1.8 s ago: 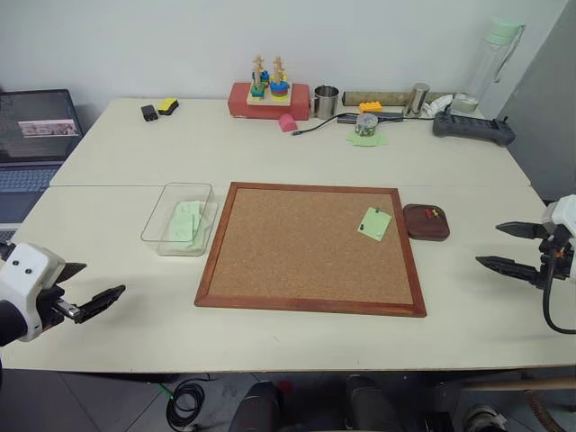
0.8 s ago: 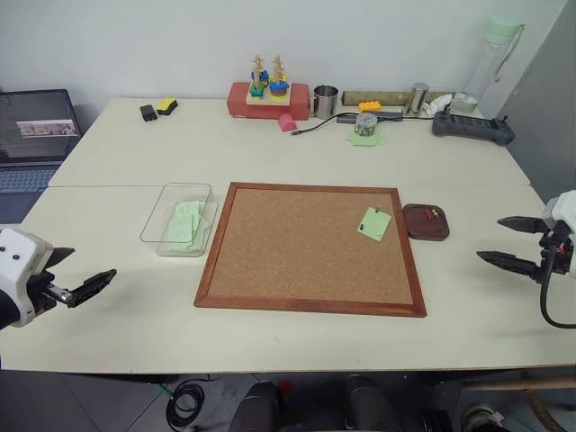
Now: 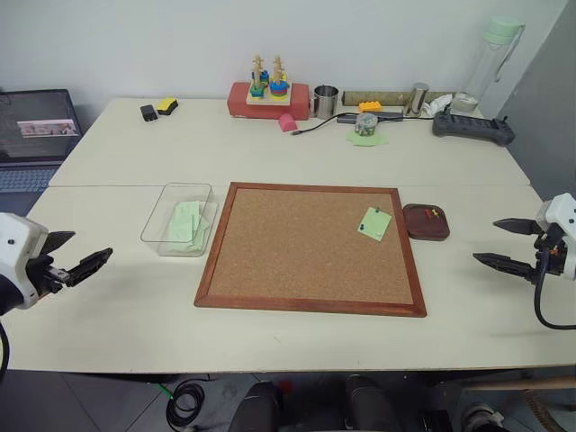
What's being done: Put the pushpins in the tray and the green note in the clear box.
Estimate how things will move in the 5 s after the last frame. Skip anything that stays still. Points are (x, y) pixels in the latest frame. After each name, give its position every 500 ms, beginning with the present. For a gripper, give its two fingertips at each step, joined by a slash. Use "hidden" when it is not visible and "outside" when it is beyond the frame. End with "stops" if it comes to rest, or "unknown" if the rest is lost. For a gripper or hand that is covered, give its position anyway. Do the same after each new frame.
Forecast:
green pushpin: (377, 211) (377, 211) (378, 210) (380, 210) (380, 210) (380, 210) (382, 207) (388, 195) (424, 213) (434, 220) hidden
left gripper: (76, 233)/(112, 250) (209, 221)/(222, 228) (281, 227)/(283, 229) (294, 239)/(296, 242) (293, 242)/(295, 245) (293, 242)/(295, 245) (294, 242)/(296, 245) (296, 242)/(298, 245) stops
right gripper: (492, 223)/(472, 255) (464, 215)/(447, 250) (423, 202)/(404, 233) (393, 196)/(371, 219) (386, 199)/(368, 215) (383, 205)/(374, 213) (382, 205)/(379, 208) (388, 192)/(386, 195) (424, 210)/(422, 213) (432, 210)/(421, 223) (404, 218)/(390, 237)

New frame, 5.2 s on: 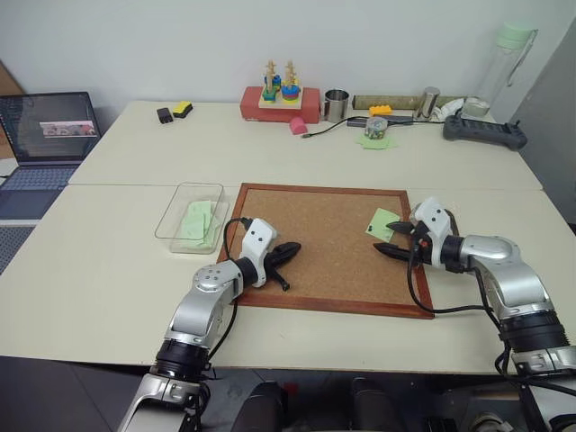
green paper note: (383, 225) (383, 225) (384, 226) (384, 227) (386, 228) (386, 228) (386, 228) (385, 228) (385, 224) (384, 207) (368, 207)
clear pushpin: (386, 237) (385, 237) (388, 228) (392, 217) (429, 223) (430, 226) hidden hidden hidden hidden hidden
black pushpin: (370, 229) (370, 229) (371, 229) (372, 229) (373, 230) (373, 230) (372, 230) (372, 230) (371, 228) (369, 214) (356, 220)
left gripper: (300, 243)/(301, 246) (300, 244)/(301, 247) (300, 244)/(302, 247) (301, 245)/(302, 247) (302, 245)/(304, 247) (302, 245)/(304, 247) (302, 245)/(304, 247) (302, 245)/(303, 247) (301, 245)/(303, 247) (301, 245)/(303, 247) (309, 234)/(315, 241)
right gripper: (386, 225)/(373, 245) (383, 232)/(378, 240) (387, 225)/(385, 228) (392, 213)/(390, 216) (431, 218)/(425, 223) (436, 213)/(423, 224) (406, 218)/(395, 229) (376, 223)/(367, 233) (370, 224)/(368, 228) (368, 211)/(366, 214) (354, 218)/(352, 221)

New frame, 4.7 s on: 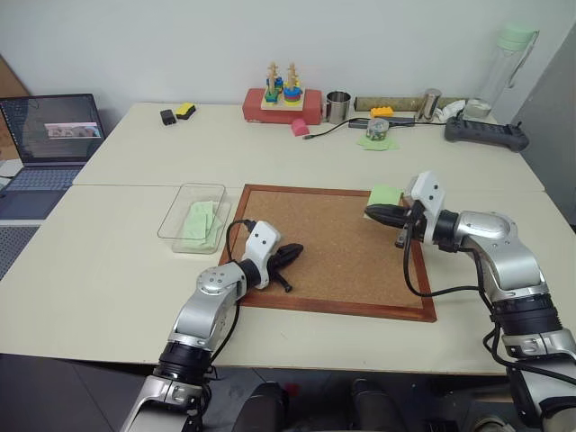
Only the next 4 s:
green paper note: (383, 203) (359, 210) (336, 217) (330, 214) (324, 218) (313, 221) (311, 212) (301, 196) (208, 190)
black pushpin: (368, 212) (348, 226) (328, 241) (323, 240) (326, 235) (396, 204) (412, 213) (425, 222) hidden
left gripper: (301, 245)/(303, 247) (315, 227)/(322, 236) (328, 210)/(341, 225) (331, 215)/(339, 220) (330, 218)/(333, 220) (320, 220)/(323, 221) (319, 211)/(322, 212) (309, 194)/(311, 196) (214, 187)/(218, 189)
right gripper: (366, 208)/(364, 212) (345, 224)/(344, 228) (324, 240)/(323, 244) (319, 239)/(319, 242) (323, 233)/(323, 237) (393, 202)/(392, 205) (411, 210)/(408, 214) (433, 198)/(419, 222) (378, 192)/(369, 221)

